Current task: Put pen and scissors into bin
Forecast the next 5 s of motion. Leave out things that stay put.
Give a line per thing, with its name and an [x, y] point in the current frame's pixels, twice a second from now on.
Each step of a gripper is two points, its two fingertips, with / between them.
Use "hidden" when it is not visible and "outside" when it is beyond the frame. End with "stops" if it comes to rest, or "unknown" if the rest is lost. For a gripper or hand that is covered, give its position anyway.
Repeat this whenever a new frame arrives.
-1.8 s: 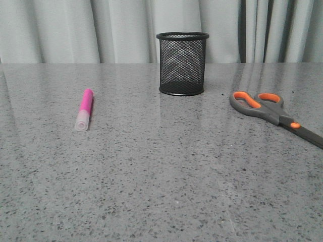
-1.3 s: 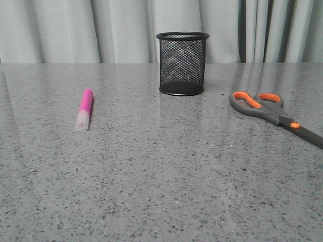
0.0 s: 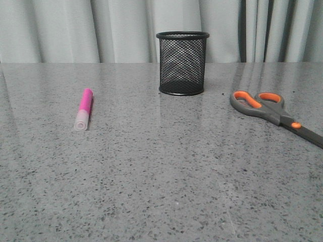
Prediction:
pink pen: [85, 109] [85, 109] [85, 109] [85, 109] [85, 109] [86, 109] [84, 103] [91, 17] [131, 23] [170, 29] [186, 37]
robot's left gripper: outside outside outside outside [71, 86]/[89, 86] [76, 102]/[94, 104] [95, 106]/[100, 107] [103, 11]/[108, 11] outside [198, 7]/[203, 8] [194, 16]/[208, 18]

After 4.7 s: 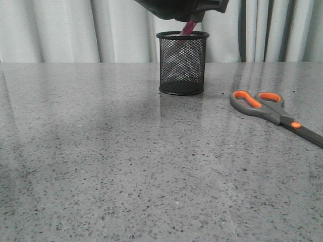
pink pen: [186, 31] [185, 41] [185, 51] [184, 54] stops
grey and orange scissors: [275, 115] [275, 115] [275, 115] [275, 115] [275, 115] [275, 115] [270, 115] [270, 101] [281, 23] [224, 0] [186, 0]
robot's left gripper: [200, 16]/[205, 17] outside outside outside outside stops
robot's right gripper: outside outside outside outside [303, 94]/outside [280, 130]/[305, 122] [268, 129]/[288, 121] [271, 126]/[281, 122] outside outside outside

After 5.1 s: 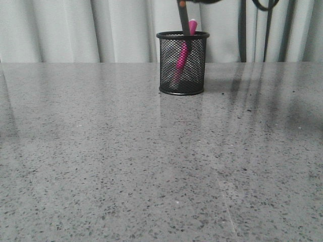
grey and orange scissors: [181, 0] [186, 25] [186, 25] [171, 36] stops
robot's right gripper: outside [180, 24]/[190, 23] [178, 24]/[192, 23] [178, 15]/[194, 14] outside outside stops

